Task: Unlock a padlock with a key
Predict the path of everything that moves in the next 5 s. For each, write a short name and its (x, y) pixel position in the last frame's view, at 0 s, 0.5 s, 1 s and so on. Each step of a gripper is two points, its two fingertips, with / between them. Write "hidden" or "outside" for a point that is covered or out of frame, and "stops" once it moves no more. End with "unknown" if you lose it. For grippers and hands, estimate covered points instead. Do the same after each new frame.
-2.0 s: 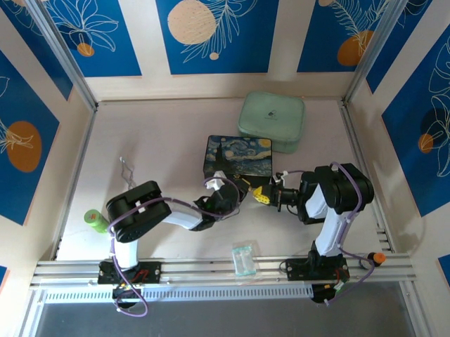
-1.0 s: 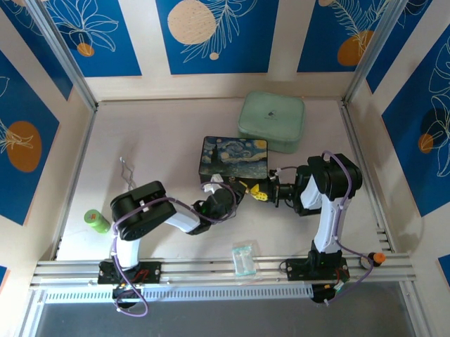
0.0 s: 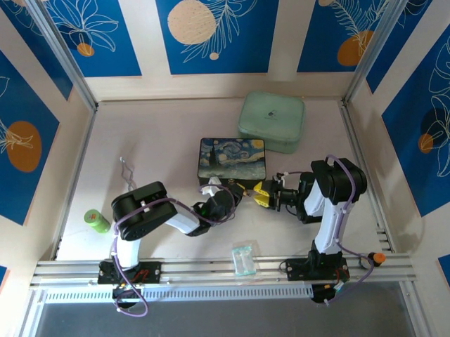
small brass padlock: (242, 191) (242, 191) (242, 191) (240, 192) (239, 192) (238, 192) (238, 193) (237, 193) (236, 195) (234, 196) (231, 199)
small metal key: (250, 194) (250, 194) (249, 195) (247, 196) (247, 196) (246, 197) (245, 197) (245, 197) (242, 199) (240, 201) (236, 204)
left gripper: (245, 188)/(242, 193) (245, 188)/(242, 193) (245, 189)/(242, 194) (243, 189)/(240, 194) (242, 189)/(239, 194) (241, 190)/(238, 194) (241, 190)/(238, 195) (240, 191)/(237, 196) (239, 193)/(236, 197) (238, 195)/(234, 199) (235, 197)/(231, 201)
right gripper: (253, 188)/(254, 198) (255, 189)/(257, 194) (253, 203)/(253, 207) (248, 187)/(248, 197) (247, 187)/(247, 196) (250, 190)/(248, 197) (250, 192)/(249, 199) (247, 190)/(247, 197) (244, 193)/(244, 201) (240, 197)/(242, 205) (235, 210)/(238, 218)

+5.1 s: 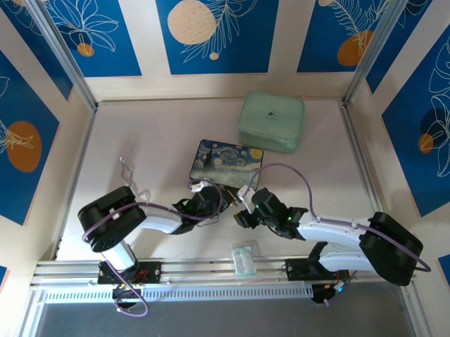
Starry Night tin box: (226, 167) (226, 168) (222, 168) (219, 169) (215, 169) (216, 169) (216, 170) (214, 170) (213, 170) stops
small brass padlock: (230, 200) (228, 201) (226, 201) (223, 202) (222, 203) (220, 205) hidden hidden hidden hidden hidden
small metal key: (236, 205) (233, 206) (231, 207) (229, 208) (227, 208) (225, 211) hidden hidden hidden hidden hidden
left gripper: (234, 197)/(231, 201) (231, 198)/(228, 202) (229, 199)/(226, 203) (227, 200)/(224, 204) (226, 201)/(222, 205) (224, 204)/(220, 207) (220, 205)/(217, 208) (216, 204)/(214, 209) (220, 203)/(217, 208) (224, 205)/(222, 211) (228, 205)/(226, 211)
right gripper: (234, 213)/(238, 220) (229, 204)/(233, 211) (229, 204)/(232, 211) (228, 204)/(231, 210) (234, 199)/(235, 207) (234, 193)/(234, 201) (231, 188)/(232, 197) (229, 184)/(229, 193) stops

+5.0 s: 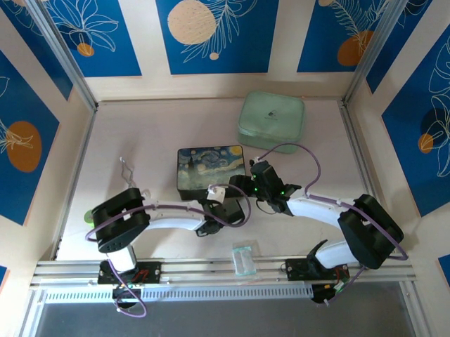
left gripper: (228, 205)/(226, 211) (231, 206)/(229, 212) (234, 208)/(232, 214) (237, 211)/(235, 217) (239, 214)/(238, 219) (239, 216)/(237, 221) (235, 215)/(234, 220) (235, 215)/(234, 221) (237, 215)/(236, 222) (232, 201)/(232, 214) (216, 190)/(215, 209)
right gripper: (231, 181)/(231, 190) (231, 181)/(231, 190) (231, 181)/(231, 190) (231, 181)/(231, 190) (231, 181)/(231, 190) (231, 181)/(231, 190) (231, 181)/(230, 190) (231, 182)/(231, 191) (232, 182)/(231, 191) (236, 184)/(235, 193) (226, 194)/(226, 203)

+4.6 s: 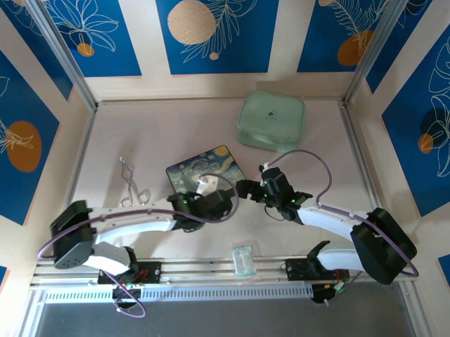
Starry Night tin box: (205, 178) (205, 178) (205, 178) (205, 178) (205, 178) (205, 177) (205, 174) (206, 172) stops
left gripper: (229, 190)/(228, 207) (213, 190)/(211, 209) (197, 190)/(195, 211) (191, 190)/(188, 212) (196, 190)/(195, 210) (205, 192)/(205, 206) (214, 194)/(213, 202) (216, 193)/(215, 200) stops
right gripper: (238, 185)/(238, 194) (223, 196)/(224, 205) (208, 207)/(210, 216) (203, 210)/(205, 220) (206, 211)/(207, 219) (208, 210)/(209, 217) (209, 209)/(210, 214) (210, 205)/(211, 210) (212, 202)/(214, 207) (214, 200)/(216, 205) (221, 197)/(222, 202)

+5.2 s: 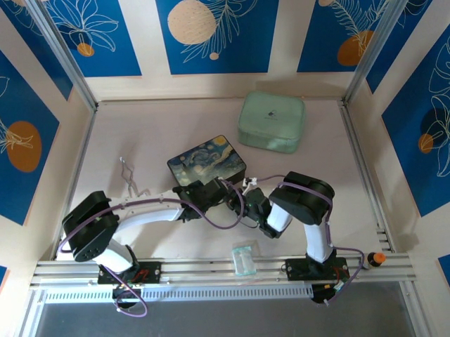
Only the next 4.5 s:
Starry Night tin box: (207, 168) (209, 168) (211, 169) (211, 169) (209, 169) (207, 166) (206, 163) (203, 160) (199, 156) (197, 154)
small brass padlock: hidden hidden hidden (237, 190) (235, 191) (246, 197) (259, 203) (268, 206) (270, 205) (271, 204)
small metal key: hidden hidden hidden (236, 197) (233, 197) (243, 202) (256, 209) (266, 212) (269, 212) (271, 211)
left gripper: (219, 191)/(218, 197) (221, 191)/(220, 197) (223, 192)/(222, 198) (223, 193)/(222, 199) (222, 193)/(221, 199) (218, 189)/(217, 196) (213, 185)/(212, 191) (202, 177)/(202, 184) (183, 164)/(182, 172) (171, 156)/(170, 165)
right gripper: (224, 195)/(225, 200) (227, 192)/(229, 197) (230, 192)/(231, 197) (237, 187)/(238, 192) (236, 188)/(238, 193) (245, 193)/(247, 197) (257, 199)/(260, 203) (264, 202)/(268, 204) (264, 200)/(272, 200) (264, 199)/(274, 197)

